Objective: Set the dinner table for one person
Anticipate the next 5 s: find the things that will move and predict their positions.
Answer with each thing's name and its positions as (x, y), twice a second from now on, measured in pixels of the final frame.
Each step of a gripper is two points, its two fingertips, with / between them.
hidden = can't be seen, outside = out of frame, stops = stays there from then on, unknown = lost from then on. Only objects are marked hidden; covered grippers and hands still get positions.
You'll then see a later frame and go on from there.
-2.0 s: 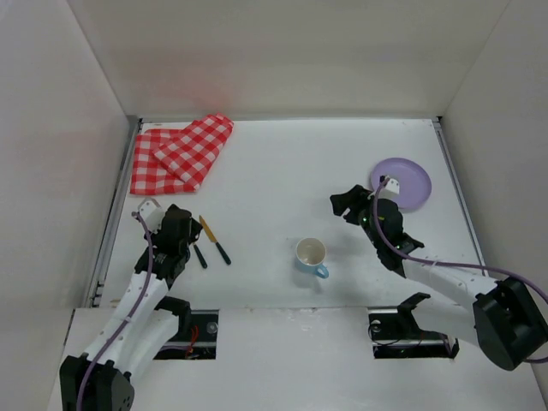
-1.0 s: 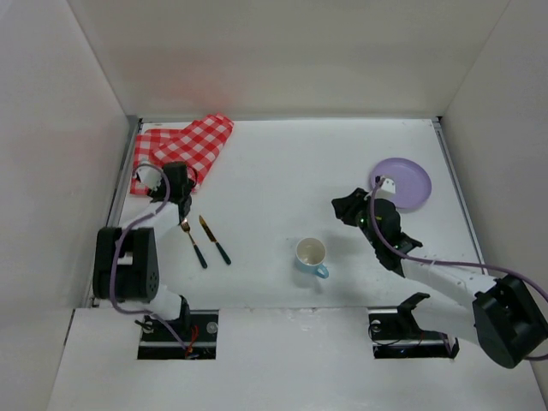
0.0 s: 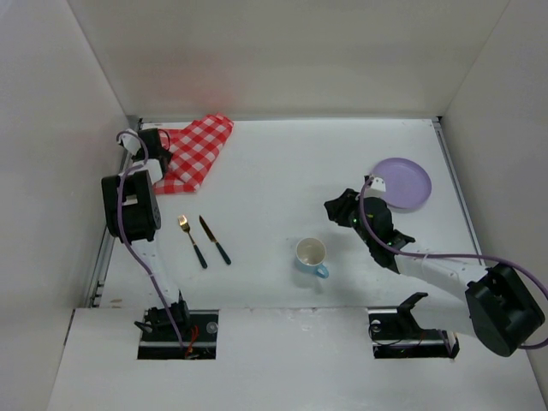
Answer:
red checkered cloth: (178, 157) (202, 154) (260, 158) (276, 166) (277, 168) (282, 171) (288, 179) (290, 183) stops
robot's left gripper: (159, 165)/(165, 157) (198, 147)/(200, 144) (315, 164)/(318, 164) (316, 178)/(331, 180) (234, 210)/(245, 199) (223, 210)/(228, 201) (229, 215)/(230, 212) (221, 211)/(230, 201) (241, 210)/(244, 209) (243, 220)/(248, 219) (240, 221)/(250, 219)
robot's right gripper: (326, 203)/(333, 204) (325, 203)/(333, 204) (337, 194)/(348, 198) (351, 193)/(365, 201) (346, 195)/(356, 206) (342, 194)/(342, 195) (354, 208)/(354, 208) (366, 197)/(374, 211) (389, 209)/(390, 210) (416, 205)/(422, 216) (418, 200)/(420, 205)

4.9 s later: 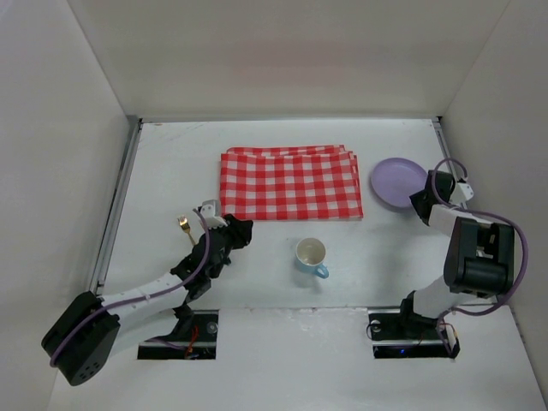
purple plate: (401, 183) (403, 166) (330, 156) (289, 166) (288, 174) stops
light blue mug: (311, 257) (311, 257) (311, 257) (311, 257) (311, 257) (311, 257) (311, 257) (311, 253) (322, 219) (342, 153) (336, 147)
robot's left gripper: (242, 221)/(250, 220) (226, 218)/(238, 214) (216, 218)/(229, 211) (215, 220)/(227, 213) (216, 222)/(228, 214) (219, 223)/(231, 216) (218, 223)/(231, 216) (218, 223)/(231, 216) (220, 224)/(232, 217) stops
robot's right gripper: (417, 200)/(421, 205) (420, 200)/(420, 200) (356, 150)/(356, 150) (318, 175)/(318, 175) (314, 172)/(326, 178) (314, 228)/(324, 226) (321, 269)/(336, 262) (313, 272)/(316, 271) (327, 223)/(330, 223) (341, 160)/(344, 160) (334, 155)/(337, 155)

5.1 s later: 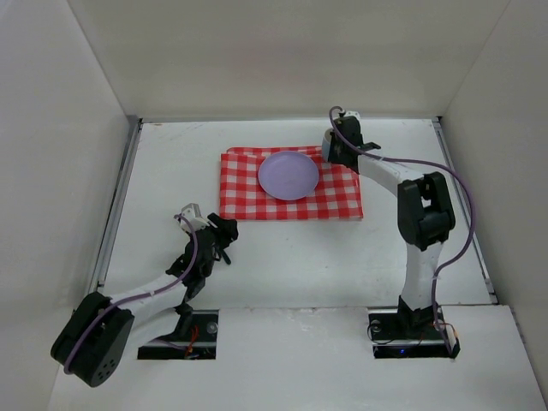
gold knife with dark handle: (215, 240) (215, 240) (215, 240) (215, 240) hidden hidden hidden hidden (347, 192) stops
robot's left gripper: (221, 227)/(234, 220) (221, 227)/(234, 220) (214, 222)/(226, 215) (209, 243)/(218, 239) (216, 251)/(226, 247) (225, 247)/(230, 245) (305, 208)/(310, 207) (337, 209)/(342, 208) (348, 202)/(353, 201) (346, 201)/(350, 200) (341, 202)/(351, 200)
robot's right gripper: (333, 156)/(336, 156) (328, 154)/(341, 155) (331, 150)/(353, 152) (335, 189)/(339, 189) (329, 202)/(336, 202) (332, 199)/(345, 200) (359, 191)/(376, 199) (369, 190)/(385, 200) stops

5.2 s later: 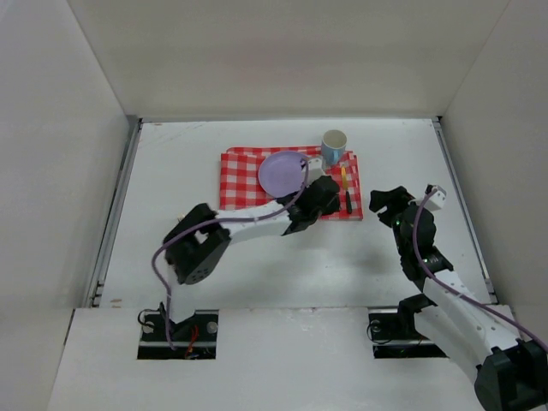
gold fork with dark handle: (193, 241) (193, 241) (193, 241) (194, 241) hidden (244, 184) (243, 185) hidden (243, 185) stops
robot's left gripper: (328, 201)/(338, 200) (208, 226)/(214, 223) (190, 254)/(198, 249) (195, 249)/(199, 246) (244, 199)/(248, 198) (242, 195)/(246, 195) (241, 195)/(247, 195) (224, 193)/(242, 189) (179, 244)/(195, 230) (183, 243)/(198, 228) (185, 240)/(199, 226)
robot's right gripper: (374, 191)/(387, 201) (368, 202)/(370, 203) (360, 201)/(369, 206) (358, 200)/(368, 206) (356, 202)/(367, 207) (354, 200)/(366, 206) (354, 199)/(366, 205) (353, 199)/(367, 205) (365, 197)/(374, 202) (366, 196)/(378, 204) (368, 195)/(380, 203)

